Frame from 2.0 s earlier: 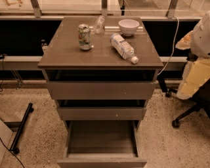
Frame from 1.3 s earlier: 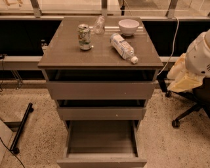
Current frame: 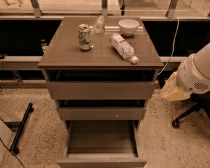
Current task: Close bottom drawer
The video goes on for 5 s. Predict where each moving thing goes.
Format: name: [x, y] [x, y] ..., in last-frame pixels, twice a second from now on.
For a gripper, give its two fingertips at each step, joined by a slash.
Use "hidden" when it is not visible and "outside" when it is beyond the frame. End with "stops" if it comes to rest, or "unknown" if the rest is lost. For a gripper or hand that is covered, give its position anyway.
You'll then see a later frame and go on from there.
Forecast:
robot gripper with yellow fingers: [161, 94]/[162, 97] [153, 106]/[154, 109] [146, 117]/[147, 120] [140, 125]/[141, 128] [136, 132]/[137, 135] [135, 133]/[136, 136] [132, 136]/[133, 139] [129, 138]/[129, 141] [126, 141]/[126, 144] [124, 145]/[125, 147] [123, 148]/[123, 150]

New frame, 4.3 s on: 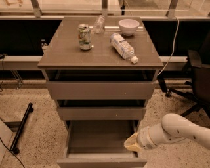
gray bottom drawer: [102, 144] [102, 144] [102, 144] [102, 144] [102, 144] [102, 144] [102, 144] [102, 144] [102, 143] [102, 141] [102, 137]
robot gripper with yellow fingers: [124, 144]/[125, 146] [123, 147]/[124, 149] [122, 150]/[123, 152] [121, 154]/[122, 156] [120, 157]/[121, 160] [118, 160]/[119, 162] [117, 162]/[118, 164] [117, 163]/[118, 165] [117, 164]/[118, 166] [118, 163]/[119, 165] [117, 159]/[118, 161]

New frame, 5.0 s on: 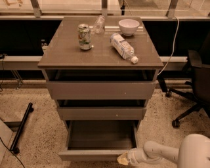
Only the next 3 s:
gray bottom drawer: [102, 137] [102, 136] [102, 136] [102, 131] [102, 127] [102, 125] [102, 122]
robot gripper with yellow fingers: [117, 159]/[118, 161] [117, 159]/[118, 161] [116, 157]/[117, 159] [116, 154]/[117, 156] [115, 149]/[116, 151] [114, 143]/[115, 145] [114, 138]/[115, 140]

